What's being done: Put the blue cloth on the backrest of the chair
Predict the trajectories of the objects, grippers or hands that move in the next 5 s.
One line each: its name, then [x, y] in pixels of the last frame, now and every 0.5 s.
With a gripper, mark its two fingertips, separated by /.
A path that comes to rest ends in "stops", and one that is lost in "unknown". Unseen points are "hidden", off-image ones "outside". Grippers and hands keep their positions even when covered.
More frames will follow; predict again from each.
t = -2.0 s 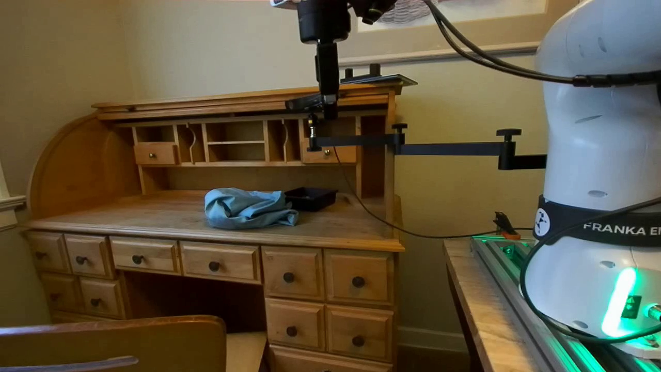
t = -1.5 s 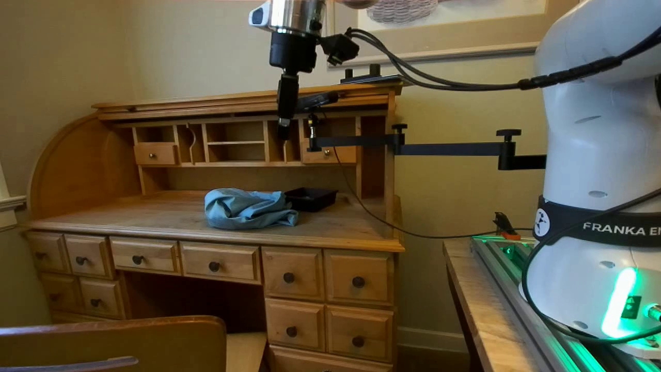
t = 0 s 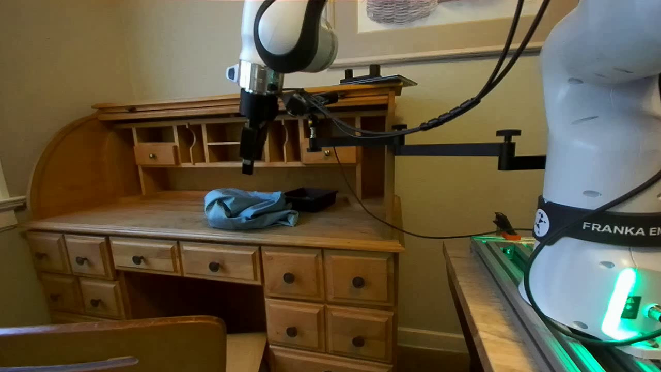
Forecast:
blue cloth: [249, 209] [249, 209] [249, 209] [249, 209] [249, 209] [246, 210] [238, 215] [229, 220] [221, 236] [213, 258] [206, 279]
gripper: [257, 160]/[248, 173] [247, 170]/[232, 184] [253, 178]/[239, 194] [243, 189]/[234, 206] [249, 197]/[243, 214] [255, 201]/[252, 214] [253, 212]/[253, 215] [223, 225]/[222, 226] [200, 222]/[200, 222] [188, 209]/[188, 209] [183, 202]/[182, 202]

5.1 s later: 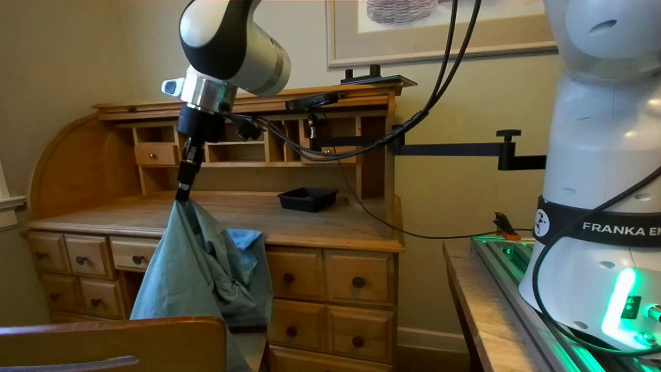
blue cloth: [203, 285] [205, 293] [188, 297] [145, 294] [100, 291] [61, 288] [59, 292] [69, 301] [86, 321] [75, 304] [60, 276]
gripper: [182, 200]/[182, 200] [192, 193]/[192, 193] [177, 186]/[176, 186] [130, 189]/[130, 190] [70, 179]/[70, 179] outside outside outside outside outside outside

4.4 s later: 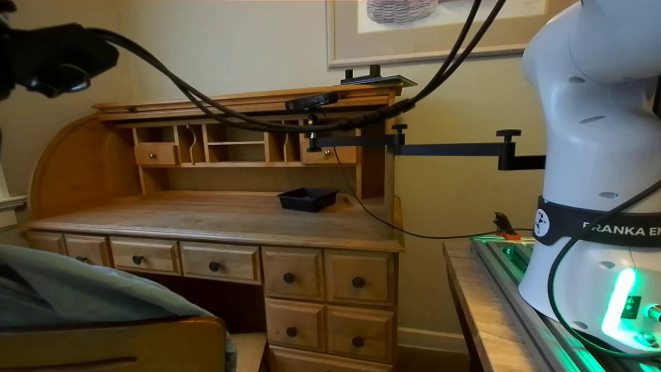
blue cloth: [78, 310] [61, 278] [60, 280] [74, 299] [97, 322] [106, 327] [75, 289] [65, 283] [73, 306] [78, 313] [97, 327]

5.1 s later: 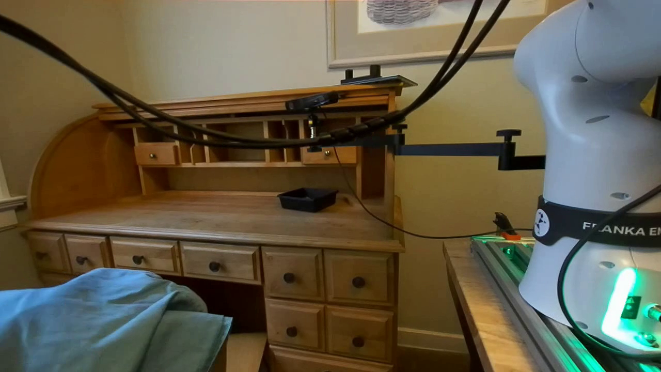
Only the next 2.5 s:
gripper: outside outside outside [47, 124]/[47, 129] [109, 137]/[94, 143] [127, 155]/[85, 164]

